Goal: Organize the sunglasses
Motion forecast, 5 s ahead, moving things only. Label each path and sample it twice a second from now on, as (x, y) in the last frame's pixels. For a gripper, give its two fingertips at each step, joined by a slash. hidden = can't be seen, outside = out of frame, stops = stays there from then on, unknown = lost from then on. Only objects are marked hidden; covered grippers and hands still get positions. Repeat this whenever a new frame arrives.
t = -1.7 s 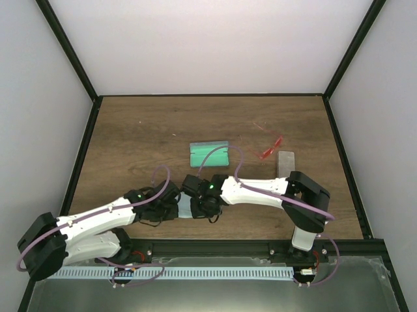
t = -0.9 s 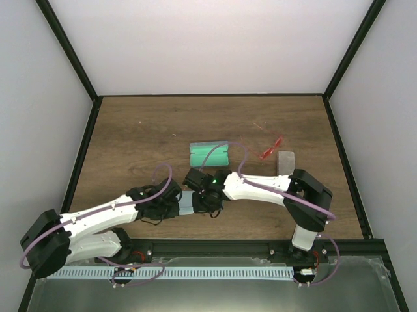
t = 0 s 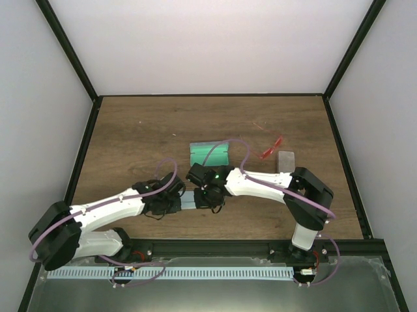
right gripper: (199, 208)/(199, 205) (200, 207)/(199, 204) (200, 210)/(199, 207) (200, 212)/(199, 210) (199, 212)/(198, 209) (199, 212)/(199, 209) (200, 210)/(199, 208) (200, 209)/(199, 206) (199, 207)/(198, 204) (196, 205)/(195, 201) (193, 204)/(191, 200)

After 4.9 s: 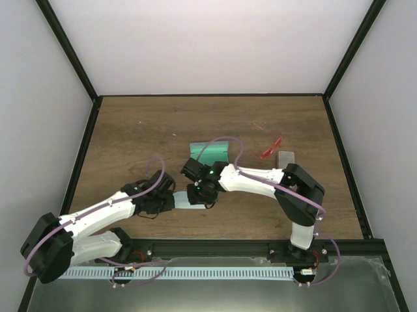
left gripper: (171, 208)/(173, 203) (172, 208)/(173, 203) (173, 208)/(174, 203) (174, 206)/(175, 201) (174, 204)/(175, 199) (172, 204)/(173, 199) (170, 204)/(172, 199) (168, 204)/(170, 198) (166, 204)/(168, 198) (163, 204)/(165, 198) (158, 204)/(161, 196)
right gripper: (192, 204)/(190, 200) (195, 205)/(194, 201) (198, 206)/(196, 202) (198, 206)/(196, 202) (197, 206)/(195, 202) (194, 207)/(191, 202) (191, 209)/(187, 201) (188, 210)/(183, 201) (184, 211)/(179, 200) (181, 211)/(175, 200) (178, 212)/(171, 200)

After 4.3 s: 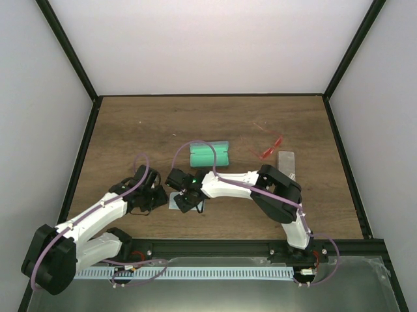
left gripper: (165, 203)/(167, 198) (160, 204)/(163, 196) (154, 205)/(159, 195) (149, 205)/(155, 193) (144, 206)/(151, 191) stops
right gripper: (182, 211)/(176, 200) (179, 212)/(172, 200) (176, 212)/(169, 201) (172, 212)/(165, 201) (169, 212)/(161, 201) (168, 212)/(161, 200) (169, 211)/(161, 200) stops

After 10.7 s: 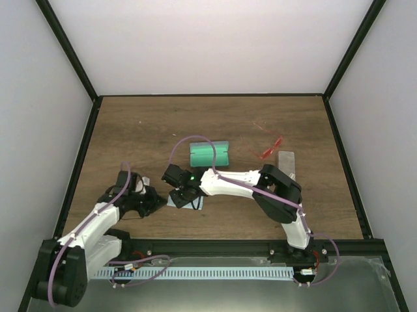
left gripper: (163, 205)/(167, 201) (166, 205)/(170, 202) (166, 205)/(170, 202) (167, 205)/(171, 202) (166, 205)/(170, 202) (165, 203)/(169, 199) (165, 197)/(168, 193) (164, 199)/(167, 194) (164, 199)/(167, 194) (166, 201)/(169, 197) (168, 201)/(170, 198)
right gripper: (178, 207)/(171, 195) (177, 208)/(169, 195) (177, 208)/(170, 195) (179, 206)/(172, 194) (181, 201)/(175, 189) (184, 200)/(179, 188) (192, 203)/(190, 193) (192, 206)/(191, 197) (192, 206)/(191, 200) stops

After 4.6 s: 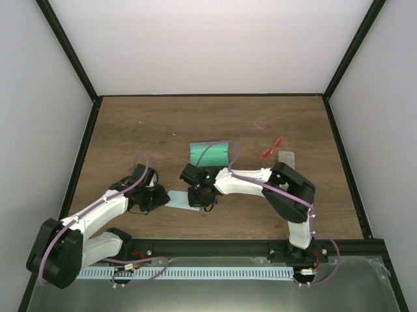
light blue cleaning cloth: (182, 200) (183, 200) (183, 200) (186, 194) (189, 186) (201, 168) (207, 163) (209, 161) stops
left gripper: (167, 202)/(170, 198) (168, 201)/(170, 198) (168, 200)/(170, 197) (171, 193)/(173, 191) (174, 185)/(176, 183) (187, 170)/(189, 167) (192, 165)/(194, 163) (195, 160)/(197, 158) stops
right gripper: (192, 206)/(191, 203) (192, 206)/(191, 203) (192, 206)/(191, 203) (195, 199)/(193, 196) (198, 191)/(197, 188) (207, 172)/(205, 168) (214, 162)/(212, 159) (217, 161)/(216, 157) (219, 161)/(218, 157) (221, 161)/(220, 157) (223, 161)/(222, 157)

